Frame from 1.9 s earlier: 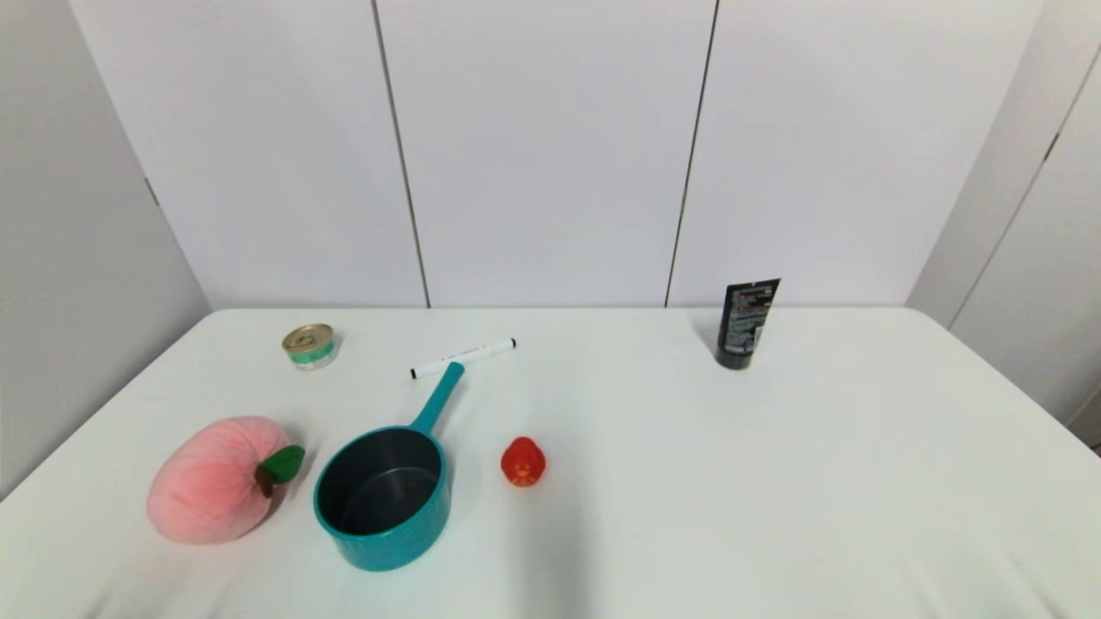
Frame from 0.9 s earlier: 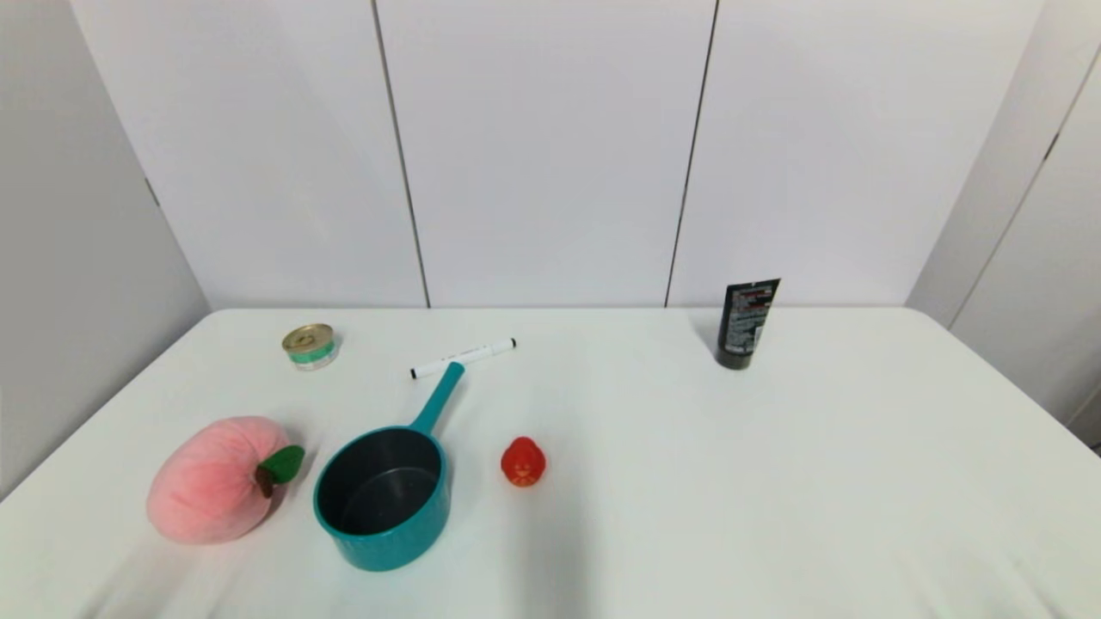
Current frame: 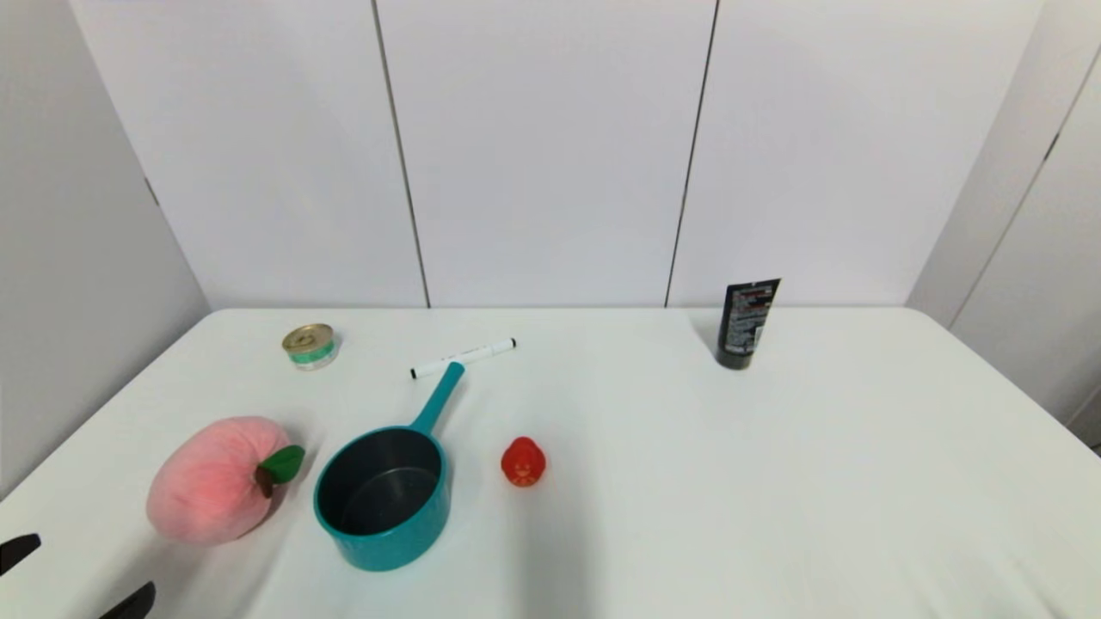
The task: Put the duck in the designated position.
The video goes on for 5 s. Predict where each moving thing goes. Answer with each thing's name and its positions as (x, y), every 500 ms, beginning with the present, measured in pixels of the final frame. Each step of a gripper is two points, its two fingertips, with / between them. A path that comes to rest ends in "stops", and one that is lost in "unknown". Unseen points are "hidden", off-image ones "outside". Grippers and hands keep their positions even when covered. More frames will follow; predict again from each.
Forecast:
robot's left gripper: (33, 545)/(151, 591) (105, 397)/(196, 482) (272, 258)/(360, 338) (497, 142)/(606, 185) (549, 196)/(649, 218) (499, 286)/(604, 295) (489, 382)/(597, 395) (499, 417)/(602, 442) (487, 438)/(580, 471) (500, 447)/(590, 477) (492, 442)/(580, 467)

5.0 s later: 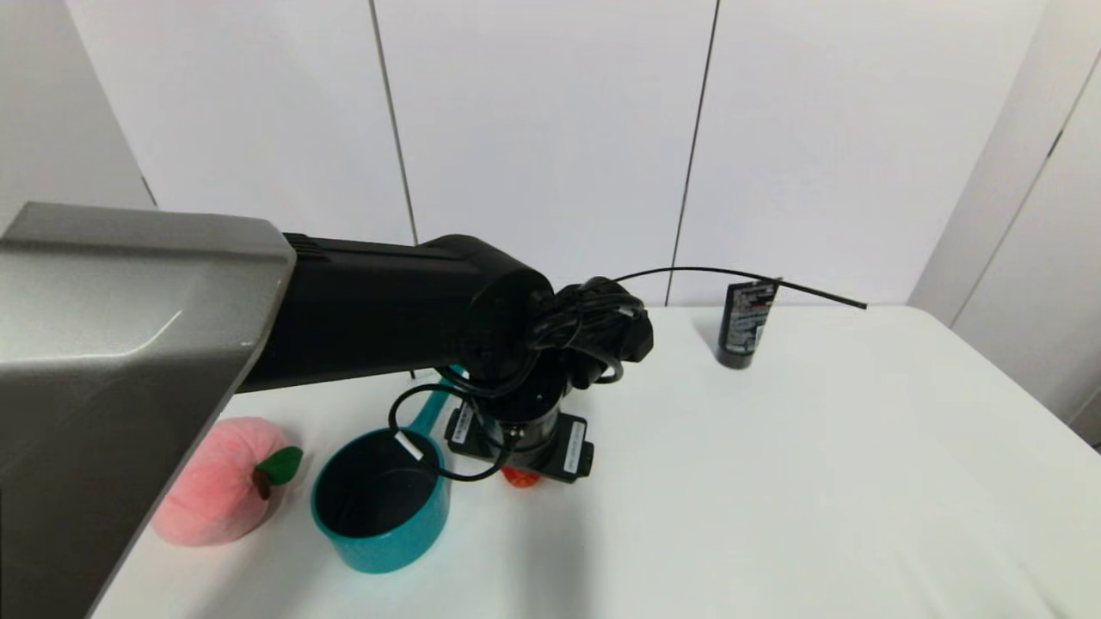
small red toy duck: (523, 461) (523, 461) (523, 461) (523, 461) (523, 461) (524, 460) (525, 456) (532, 378) (466, 249) (313, 174) (239, 181)
robot's left gripper: (492, 442)/(580, 467) (493, 448)/(578, 473) (502, 454)/(587, 477) (497, 451)/(581, 472) (497, 451)/(581, 472) (520, 458)/(561, 468) (522, 453)/(553, 460) (534, 378)/(564, 380) (464, 249)/(492, 248) (304, 167)/(330, 168) (234, 174)/(256, 177)

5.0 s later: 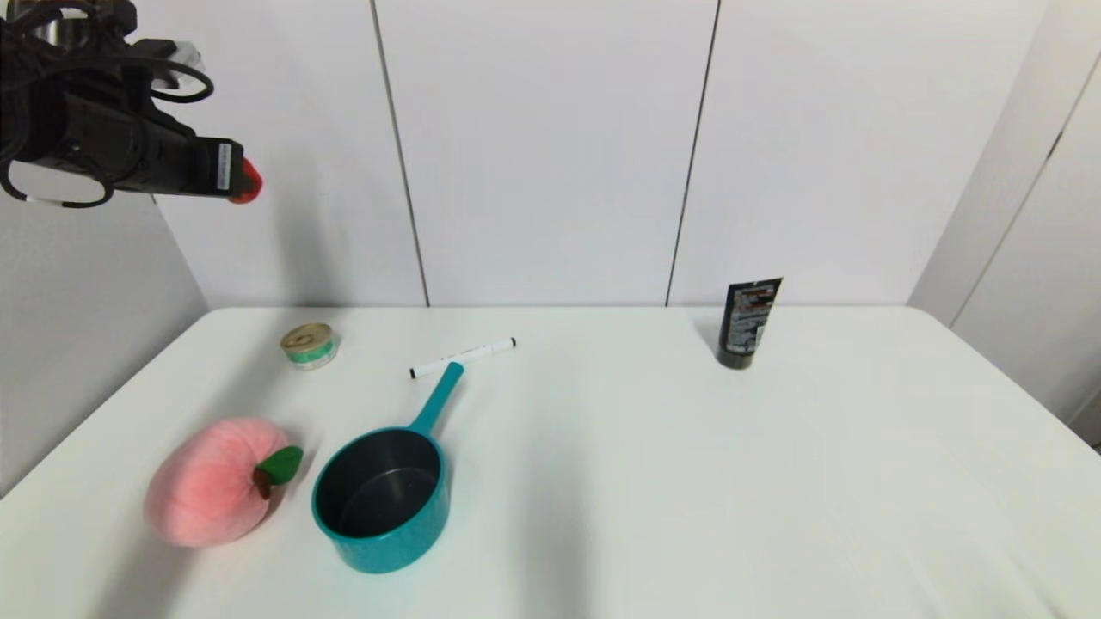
small red toy duck: (239, 181) (223, 228) (241, 272) (231, 304) (220, 337) (233, 353) stops
robot's left gripper: (234, 174)/(256, 177) (222, 225)/(241, 226) (240, 268)/(257, 269) (233, 308)/(248, 308) (221, 334)/(237, 333) (228, 344)/(244, 343) (215, 344)/(263, 341) (186, 286)/(253, 286) (161, 168)/(248, 176) (163, 142)/(266, 168) (61, 267)/(196, 304)

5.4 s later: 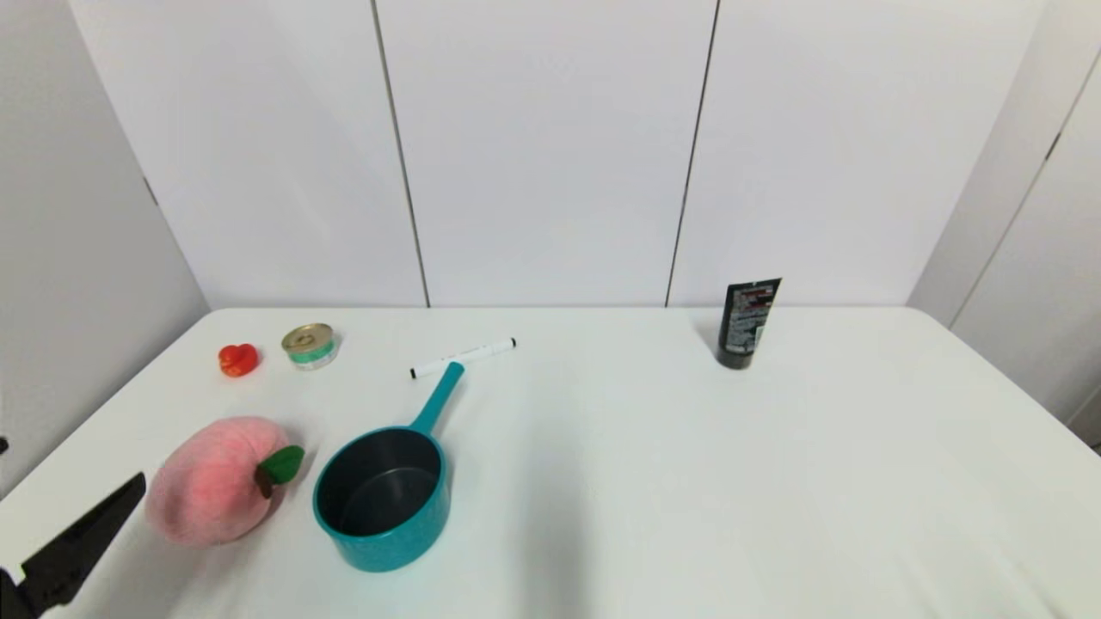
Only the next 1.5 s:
robot's left gripper: (6, 427)/(146, 463) (6, 582)/outside outside outside

